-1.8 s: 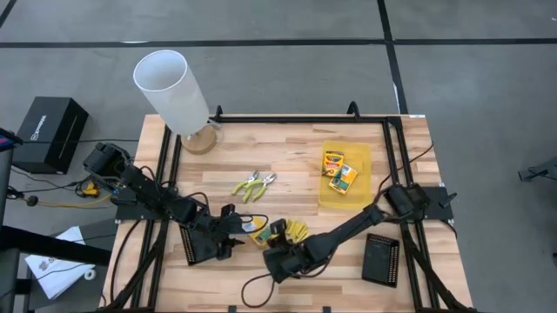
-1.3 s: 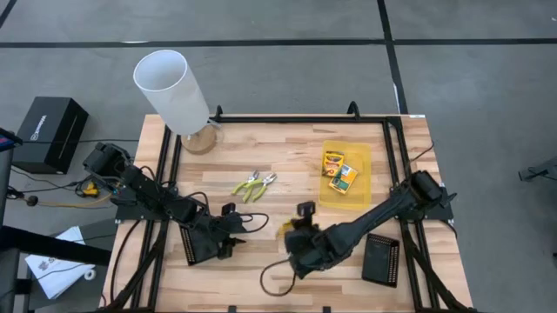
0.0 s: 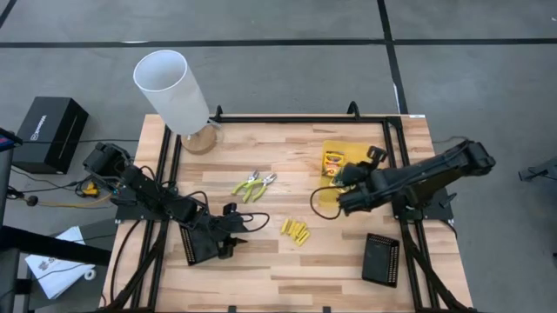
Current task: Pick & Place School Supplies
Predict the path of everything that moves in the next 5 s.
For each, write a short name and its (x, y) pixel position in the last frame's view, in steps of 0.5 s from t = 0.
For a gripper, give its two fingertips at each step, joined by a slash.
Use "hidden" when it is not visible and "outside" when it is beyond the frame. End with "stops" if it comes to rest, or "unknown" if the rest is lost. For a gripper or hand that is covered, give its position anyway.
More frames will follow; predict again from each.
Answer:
green-handled pliers: (259, 187) (259, 187) (259, 187) (259, 187) (259, 187) (259, 187) (259, 187) (259, 187) (259, 188) (262, 187) (253, 198)
robot's left gripper: (248, 232)/(248, 242) (249, 232)/(249, 242) (249, 231)/(249, 241) (252, 210)/(255, 220) (250, 181)/(255, 192) (251, 176)/(255, 186) (248, 179)/(251, 188) (248, 181)/(250, 188) (249, 181)/(251, 186) (251, 181)/(251, 183) (255, 177)/(255, 178)
robot's right gripper: (357, 163)/(357, 163) (357, 171)/(358, 170) (341, 180)/(347, 169) (312, 206)/(317, 193) (296, 223)/(299, 211) (289, 224)/(292, 212) (286, 222)/(288, 210) stops

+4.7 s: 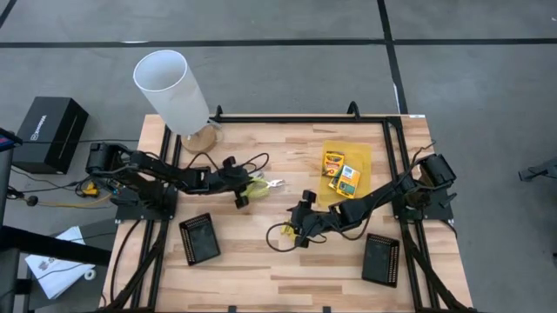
green-handled pliers: (264, 186) (246, 206) (229, 226) (214, 243) (206, 246) (213, 241) (231, 211) (242, 211) (250, 211) (230, 215) (209, 221)
robot's left gripper: (254, 179)/(254, 180) (251, 188)/(251, 189) (229, 221)/(228, 222) (214, 229)/(214, 230) (209, 231)/(208, 232) (214, 222)/(214, 223) (223, 203)/(223, 204) (232, 205)/(232, 206) (236, 210)/(236, 211) (214, 212)/(214, 213) (194, 222)/(195, 222)
robot's right gripper: (285, 222)/(287, 212) (285, 227)/(287, 216) (282, 230)/(284, 219) (281, 228)/(284, 217) (275, 234)/(278, 223) (279, 245)/(281, 234) (281, 250)/(283, 237) (290, 261)/(289, 248) (301, 272)/(298, 260) (304, 266)/(301, 253) (302, 263)/(300, 250)

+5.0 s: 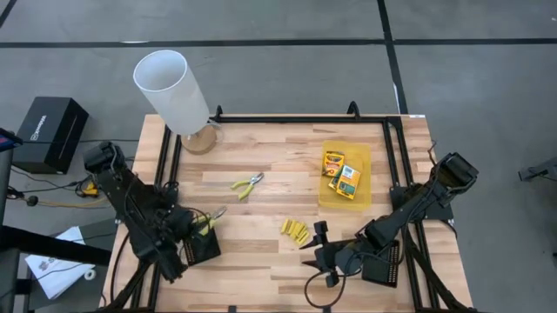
green-handled pliers: (209, 221) (206, 221) (199, 227) (191, 234) (194, 236) (199, 236) (209, 232) (211, 230) (210, 232) (211, 234) (213, 236)
black mesh basket: (200, 239) (200, 239) (200, 239) (200, 239) (200, 239) (202, 237) (206, 233) stops
robot's left gripper: (194, 222)/(195, 222) (194, 217)/(195, 218) (181, 225)/(182, 226) (171, 231)/(172, 232) (170, 233)/(171, 233) (181, 235)/(182, 235) (194, 229)/(195, 230) (195, 227)/(202, 232) (191, 224)/(198, 228) (196, 235)/(201, 239) (208, 216)/(213, 220)

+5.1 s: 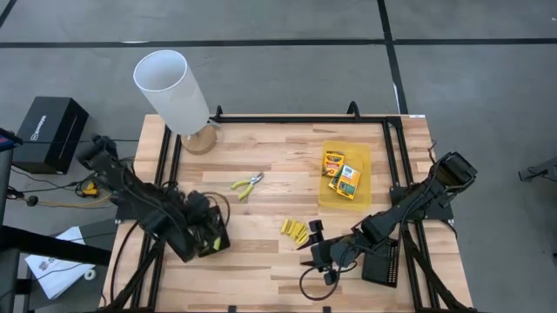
green-handled cutting pliers: (248, 185) (248, 185) (248, 185) (248, 185) (247, 185) (246, 185) (247, 189) (249, 201) (238, 217) (225, 222) (220, 223)
robot's left gripper: (213, 207)/(217, 211) (232, 184)/(236, 188) (245, 178)/(249, 184) (244, 184)/(248, 190) (243, 188)/(248, 194) (242, 192)/(247, 197) (247, 190)/(247, 191) (245, 210)/(245, 211) (231, 231)/(230, 233) (219, 227)/(219, 228) (216, 235)/(217, 236)

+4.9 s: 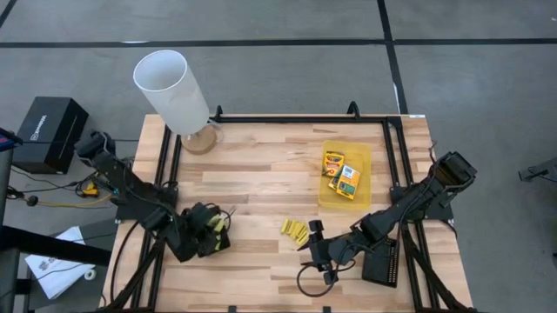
green-handled cutting pliers: (221, 221) (215, 230) (214, 227) (215, 226) (216, 227) (213, 227) (211, 228) stops
robot's left gripper: (217, 232)/(218, 233) (214, 243)/(215, 244) (216, 240)/(217, 241) (219, 240)/(220, 241) (211, 236)/(212, 237) (208, 235)/(210, 236) (209, 241)/(215, 244) (215, 230)/(223, 236) (223, 209)/(228, 218) (198, 210)/(200, 212) (199, 218)/(199, 219)
robot's right gripper: (301, 265)/(298, 252) (306, 274)/(302, 262) (312, 279)/(307, 268) (316, 284)/(310, 272) (311, 278)/(305, 267) (305, 273)/(299, 261) (305, 274)/(299, 262) (301, 272)/(296, 260) (293, 265)/(288, 253) (287, 253)/(283, 242) (280, 242)/(278, 232)

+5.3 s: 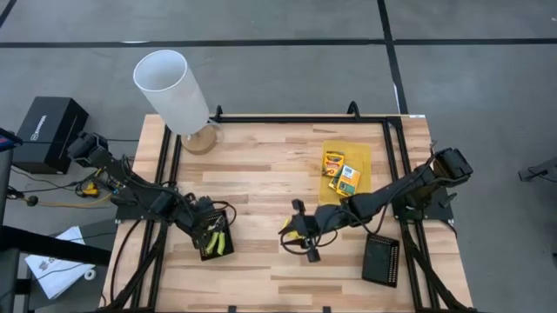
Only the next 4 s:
robot's left gripper: (209, 225)/(209, 225) (241, 216)/(241, 217) (252, 190)/(253, 194) (264, 192)/(264, 201) (265, 191)/(266, 200) (261, 192)/(263, 201) (258, 194)/(259, 203) stops
robot's right gripper: (281, 244)/(278, 235) (283, 247)/(280, 236) (288, 230)/(288, 219) (291, 219)/(290, 209) (293, 220)/(290, 211) (285, 228)/(280, 220) (285, 228)/(281, 221) (295, 230)/(290, 222) (294, 232)/(289, 224)

